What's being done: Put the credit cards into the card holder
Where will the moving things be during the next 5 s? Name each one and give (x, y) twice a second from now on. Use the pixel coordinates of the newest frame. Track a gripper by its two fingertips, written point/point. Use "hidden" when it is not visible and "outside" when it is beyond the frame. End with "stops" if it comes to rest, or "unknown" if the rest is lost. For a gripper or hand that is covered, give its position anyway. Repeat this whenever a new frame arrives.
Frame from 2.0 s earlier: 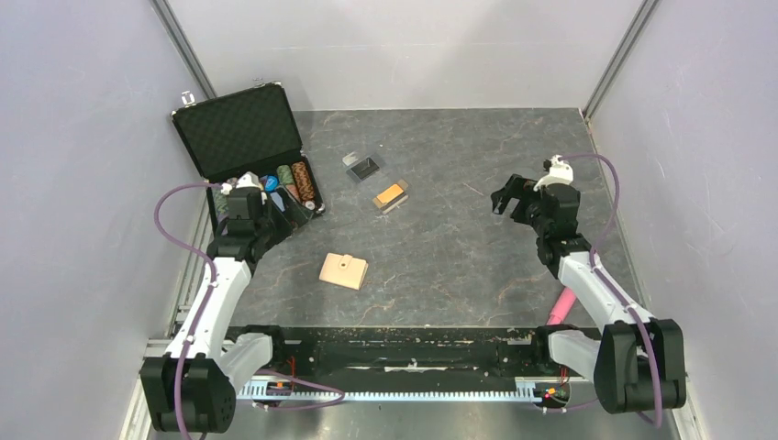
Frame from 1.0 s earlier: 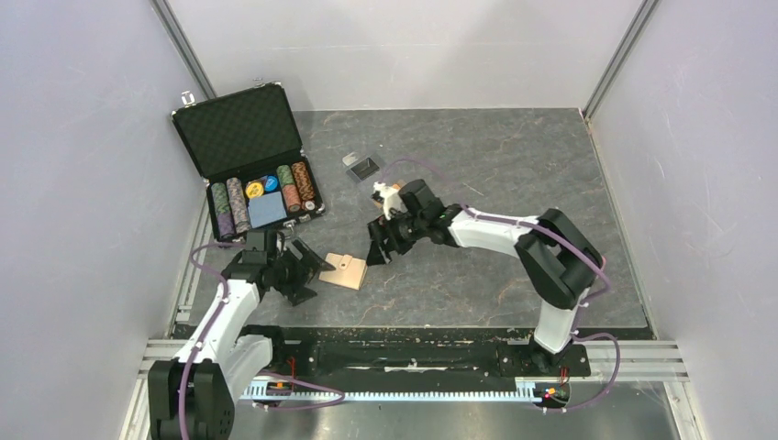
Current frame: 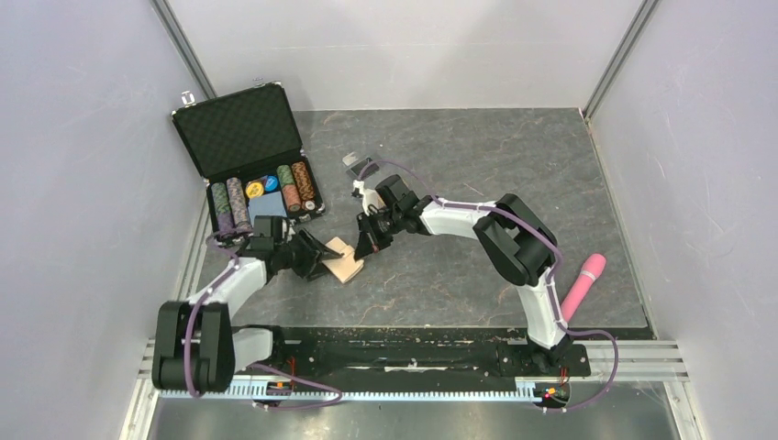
tan card holder: (342, 260) (355, 201) (381, 179) (387, 176) (387, 179) (387, 182) (388, 211) (382, 215) (385, 212) (392, 216) (396, 216)
robot's left gripper: (332, 266)/(339, 254) (332, 213)/(341, 201) (377, 185)/(380, 181) (380, 191)/(388, 180) (385, 189)/(386, 186) (383, 193)/(383, 193) (385, 219)/(385, 219) (379, 223)/(379, 223) (381, 220)/(381, 220) (388, 225)/(388, 225) (392, 225)/(392, 225)
robot's right gripper: (356, 257)/(356, 257) (372, 199)/(372, 199) (394, 181)/(394, 181) (398, 182)/(398, 182) (401, 181)/(401, 181) (403, 187)/(420, 191) (381, 204)/(407, 197) (388, 213)/(408, 206) (432, 218)/(454, 213) (423, 210)/(444, 205) (411, 222)/(420, 221)

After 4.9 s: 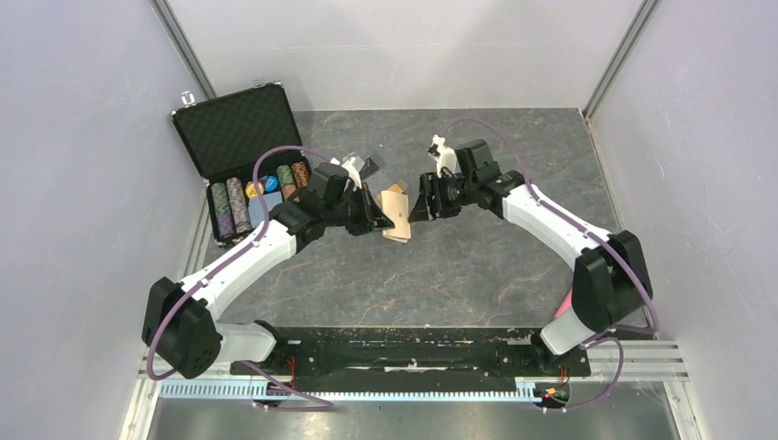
tan card holder: (396, 216) (396, 216) (396, 216) (403, 205) (391, 216) (381, 235) (392, 231) (393, 228) (393, 236) (395, 232) (400, 225)
robot's left gripper: (392, 225)/(392, 225) (392, 224)/(392, 224) (392, 224)/(392, 224) (364, 221)/(392, 216) (337, 201)/(368, 214) (360, 205)/(382, 229) (381, 202)/(399, 227) (399, 213)/(401, 217) (398, 216)/(398, 216) (400, 209)/(402, 211) (339, 178)/(367, 185)
robot's right gripper: (410, 218)/(423, 216) (414, 218)/(414, 218) (411, 215)/(413, 215) (406, 206)/(406, 206) (396, 194)/(396, 194) (394, 199)/(394, 199) (392, 206)/(392, 206) (393, 196)/(393, 196) (414, 206)/(419, 194) (403, 215)/(403, 215) (410, 193)/(410, 193)

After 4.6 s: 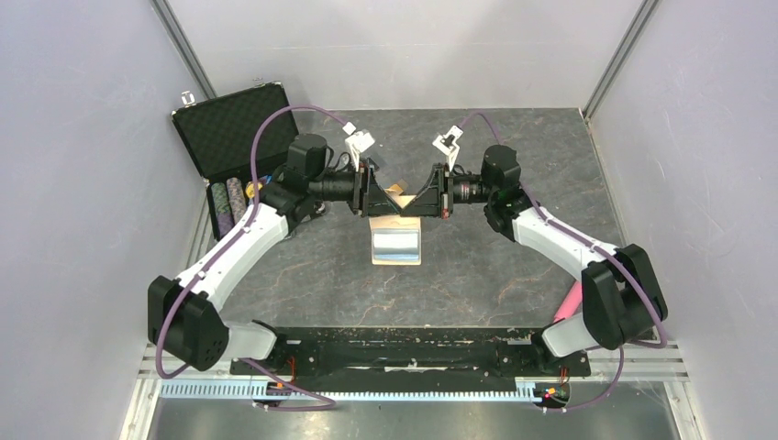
tan card holder: (395, 231) (401, 223) (407, 216) (411, 211) (411, 212) (410, 213) (407, 209) (408, 211) (411, 214) stops
robot's left gripper: (395, 204)/(401, 209) (339, 183)/(367, 188) (375, 222)/(390, 220) (388, 216)/(400, 215) (395, 212)/(402, 211) (401, 195)/(405, 195) (398, 203)/(403, 204) (385, 218)/(395, 219) (392, 224)/(398, 225) (381, 222)/(394, 223) (391, 224)/(401, 224)
robot's right gripper: (401, 212)/(401, 212) (413, 191)/(413, 191) (416, 189)/(416, 189) (417, 195)/(417, 195) (417, 196)/(417, 196) (417, 199)/(417, 199) (415, 192)/(415, 192) (416, 196)/(416, 196) (417, 198)/(417, 198) (417, 200)/(417, 200) (418, 205)/(418, 205)

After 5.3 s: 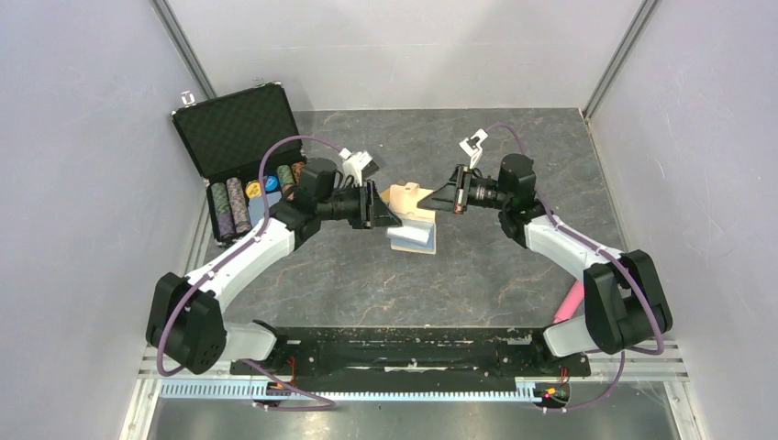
tan card holder: (413, 219) (412, 221) (411, 217) (413, 217) (412, 220) (411, 223) (403, 235) (396, 248) (393, 254) stops
robot's left gripper: (395, 222)/(401, 222) (404, 210)/(411, 211) (414, 219)/(418, 224) (395, 206)/(409, 215) (393, 206)/(410, 217) (403, 211)/(403, 211) (399, 222)/(399, 222) (395, 235)/(395, 235) (392, 241)/(392, 241) (391, 245)/(391, 245) (392, 248)/(392, 248)
robot's right gripper: (418, 204)/(418, 204) (419, 205)/(419, 205) (418, 201)/(418, 201) (418, 203)/(418, 203) (418, 207)/(418, 207) (419, 206)/(419, 206) (419, 207)/(426, 201) (405, 231)/(412, 218) (402, 234)/(408, 220) (395, 237)/(398, 232) (393, 243)/(400, 229)

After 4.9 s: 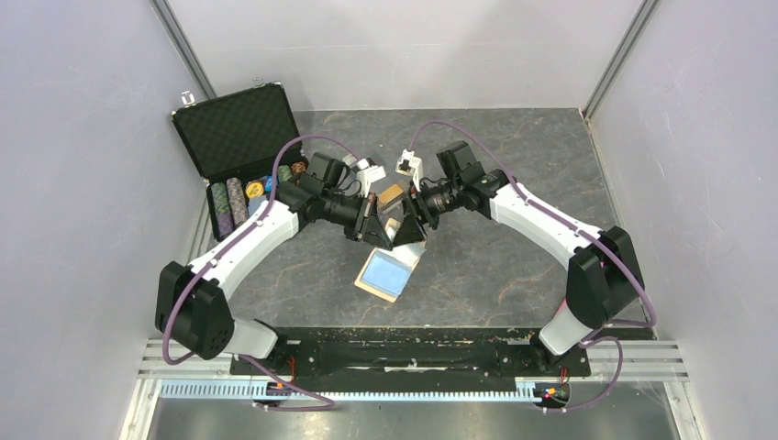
tan card holder: (391, 260) (395, 254) (407, 244) (429, 242) (441, 248) (451, 253) stops
clear plastic card tray: (377, 182) (377, 182) (377, 182) (377, 182) (377, 182) (377, 182) (377, 182) (377, 182) (376, 183) (371, 192) (367, 202)
black credit cards: (363, 169) (363, 169) (363, 169) (363, 169) (363, 169) (363, 169) (363, 169) (363, 169) (362, 171) (353, 188) (345, 206)
robot's left gripper: (392, 247)/(392, 247) (390, 246)/(391, 246) (367, 204)/(391, 210) (370, 198)/(392, 199) (362, 203)/(382, 198) (354, 210)/(373, 201) (326, 213)/(352, 205) (330, 224)/(355, 216) (332, 235)/(356, 228) stops
robot's right gripper: (393, 242)/(399, 230) (396, 244)/(396, 244) (410, 231)/(410, 231) (450, 231)/(450, 231) (459, 244)/(461, 245) (462, 239)/(485, 242) (460, 217)/(489, 216) (415, 197)/(443, 195) (395, 199)/(420, 206) (388, 196)/(399, 200) (404, 191)/(405, 191)

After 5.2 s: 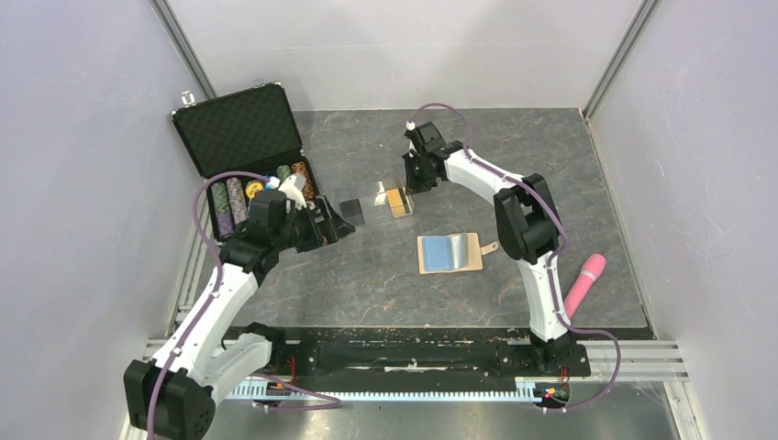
clear plastic card tray: (374, 207) (368, 220) (357, 232) stops
orange credit cards: (396, 203) (390, 217) (381, 230) (381, 231) stops
black credit cards: (351, 213) (345, 226) (334, 235) stops
robot's left gripper: (328, 236)/(352, 228) (343, 224)/(362, 215) (357, 228)/(370, 222) (366, 237)/(375, 235) (373, 242)/(376, 241) (374, 235)/(383, 234) (363, 236)/(378, 235) (373, 237)/(374, 237) (373, 237)/(376, 237) (374, 236)/(375, 236) (382, 230)/(384, 230)
robot's right gripper: (409, 192)/(411, 192) (399, 212)/(404, 212) (390, 230)/(396, 230) (385, 229)/(394, 230) (388, 232)/(393, 232) stops

